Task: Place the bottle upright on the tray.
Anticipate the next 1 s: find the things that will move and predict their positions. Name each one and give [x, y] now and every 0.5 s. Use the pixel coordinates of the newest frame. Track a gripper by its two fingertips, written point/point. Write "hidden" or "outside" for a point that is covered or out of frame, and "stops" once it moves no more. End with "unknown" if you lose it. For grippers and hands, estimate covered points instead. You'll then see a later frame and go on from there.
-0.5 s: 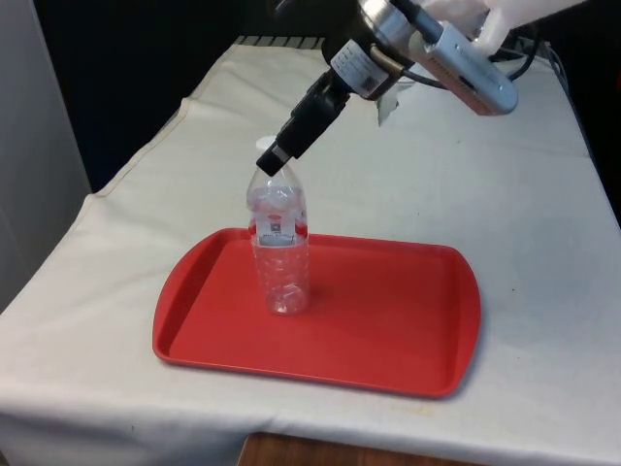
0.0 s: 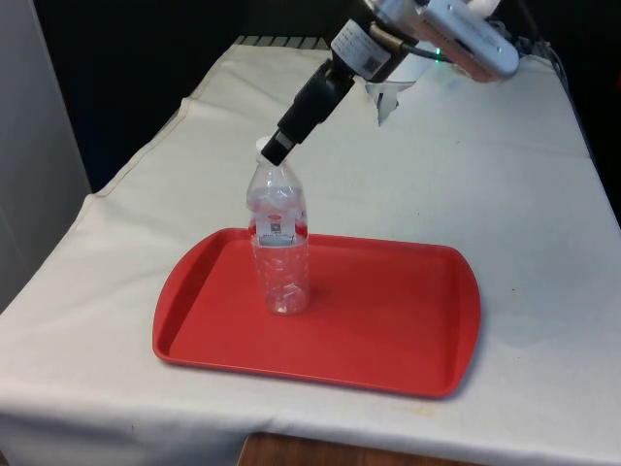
black robot gripper: [269, 159]/[279, 141] [274, 145]/[285, 128] [281, 134]/[291, 118]

